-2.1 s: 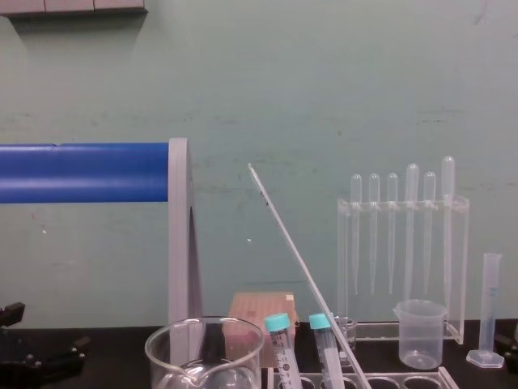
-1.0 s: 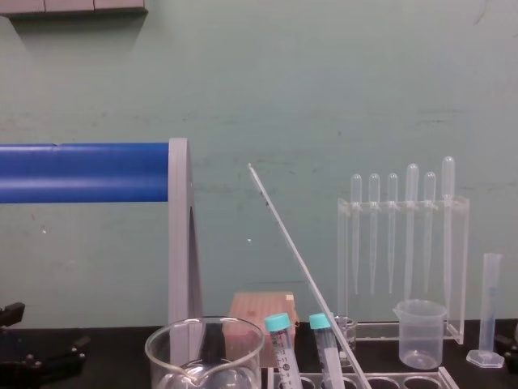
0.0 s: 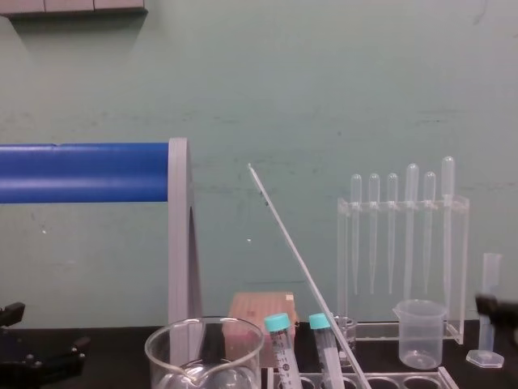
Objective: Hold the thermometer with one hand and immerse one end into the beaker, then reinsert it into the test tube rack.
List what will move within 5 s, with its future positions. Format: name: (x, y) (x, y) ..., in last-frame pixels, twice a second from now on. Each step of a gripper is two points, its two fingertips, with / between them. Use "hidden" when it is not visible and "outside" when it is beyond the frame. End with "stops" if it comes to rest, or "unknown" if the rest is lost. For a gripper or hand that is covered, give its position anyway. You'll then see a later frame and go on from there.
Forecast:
glass thermometer with red bulb: (323, 305) (323, 305) (323, 305) (323, 305) (323, 305) (323, 305) (322, 304) (320, 221) (318, 117) (309, 49) (270, 121)
right black gripper: (479, 305)/(515, 311) (376, 268)/(416, 263) (274, 232)/(316, 216) (258, 237)/(302, 220) (242, 241)/(288, 225) (250, 239)/(282, 228) (264, 236)/(275, 231) outside outside outside outside

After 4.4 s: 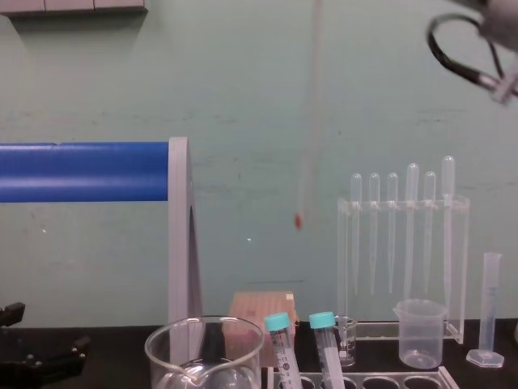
glass thermometer with red bulb: (316, 34) (278, 107) (239, 179) (200, 252) (196, 263) (195, 270) (194, 271) (193, 272) (193, 272) stops
right black gripper: outside outside outside (167, 160)/(174, 160) (163, 173)/(171, 172) (161, 182)/(168, 181) (159, 183)/(167, 182) (159, 185)/(166, 183) (159, 185)/(166, 183) (157, 187)/(165, 186) (156, 189)/(164, 188)

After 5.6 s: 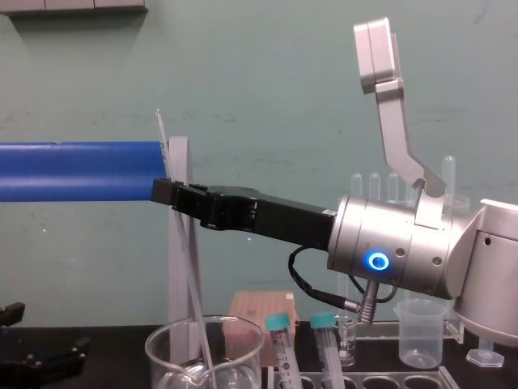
glass thermometer with red bulb: (191, 278) (192, 277) (191, 277) (191, 277) (191, 278) (190, 278) (198, 190) (206, 103) (241, 2) (316, 118) (371, 214)
right black gripper: (155, 190)/(163, 190) (157, 189)/(164, 188) (156, 190)/(163, 189) (155, 191)/(162, 190) (154, 192)/(161, 190) (153, 192)/(160, 190) outside outside outside outside (333, 100)/(341, 100)

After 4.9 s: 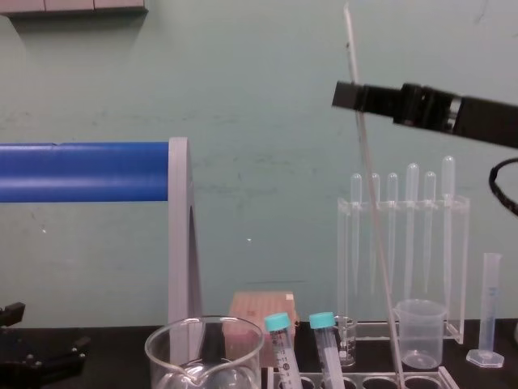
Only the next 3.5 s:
glass thermometer with red bulb: (376, 211) (353, 229) (339, 273) (335, 292) (334, 296) (325, 304) stops
right black gripper: (338, 94)/(346, 94) (314, 122)/(322, 122) (294, 177)/(301, 176) (288, 208)/(296, 206) (287, 214)/(295, 211) (275, 215)/(295, 208) (274, 176)/(310, 171) (397, 151)/(449, 143)

